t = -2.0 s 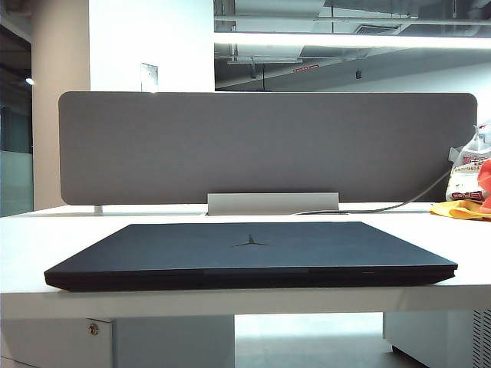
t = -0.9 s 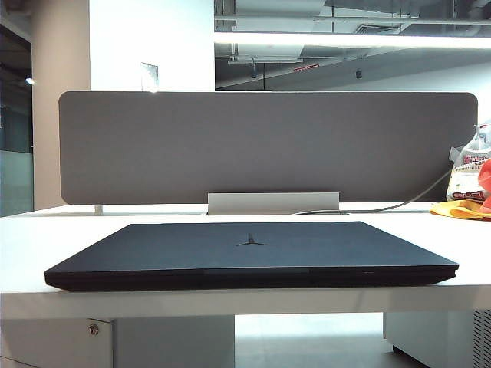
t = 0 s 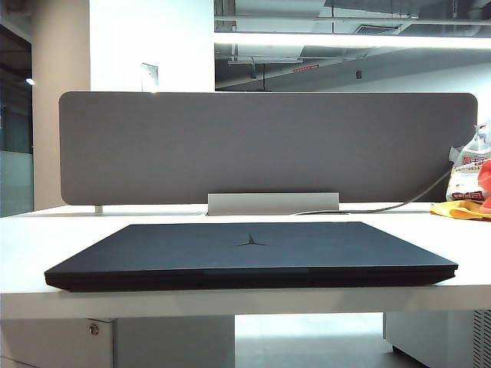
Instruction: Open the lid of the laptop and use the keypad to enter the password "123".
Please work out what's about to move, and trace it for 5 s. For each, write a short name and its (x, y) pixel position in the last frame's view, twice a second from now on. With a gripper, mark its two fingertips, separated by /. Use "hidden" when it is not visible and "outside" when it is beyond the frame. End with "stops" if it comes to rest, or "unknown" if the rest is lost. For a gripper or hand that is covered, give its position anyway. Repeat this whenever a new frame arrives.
black laptop: (251, 258) (251, 258) (251, 258) (251, 258) (251, 258) (251, 258) (251, 258) (251, 258) (246, 256) (246, 198) (245, 209)
robot's right gripper: outside (354, 140)/(354, 140) (274, 181)/(306, 214) (245, 152)/(273, 189) (266, 178)/(290, 219) (258, 193)/(282, 243) (245, 234)/(267, 293) (221, 235)/(234, 276) (222, 226)/(225, 234) (243, 110)/(243, 110) (164, 84)/(164, 84)

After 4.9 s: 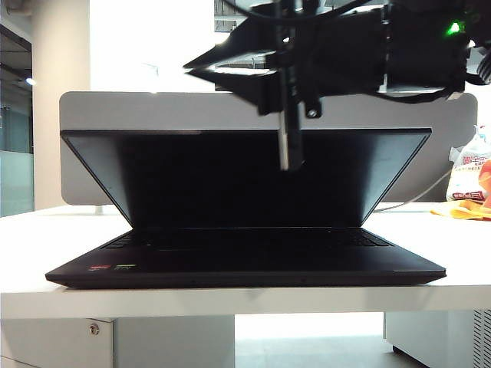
black laptop: (245, 209) (245, 209) (245, 207) (245, 195) (246, 181) (248, 184) stops
robot's right gripper: (183, 71)/(183, 71) (278, 188)/(278, 188) (306, 162)/(306, 162) (311, 139)/(311, 139) (292, 111)/(292, 111) (293, 98)/(293, 98) (288, 102)/(288, 102) (291, 104)/(291, 104) (330, 146)/(330, 146) (333, 229)/(333, 229) (332, 241)/(332, 241)

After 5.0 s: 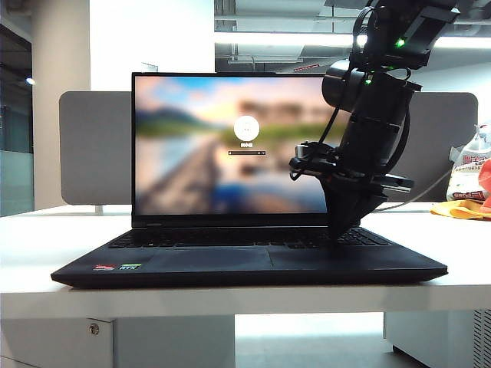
robot's right gripper: (332, 241)/(332, 241) (348, 231)/(348, 231) (346, 241)/(347, 241) (361, 230)/(361, 230) (359, 210)/(359, 210) (367, 196)/(367, 196) (375, 171)/(376, 171) (402, 107)/(402, 107) (475, 77)/(475, 77) outside outside

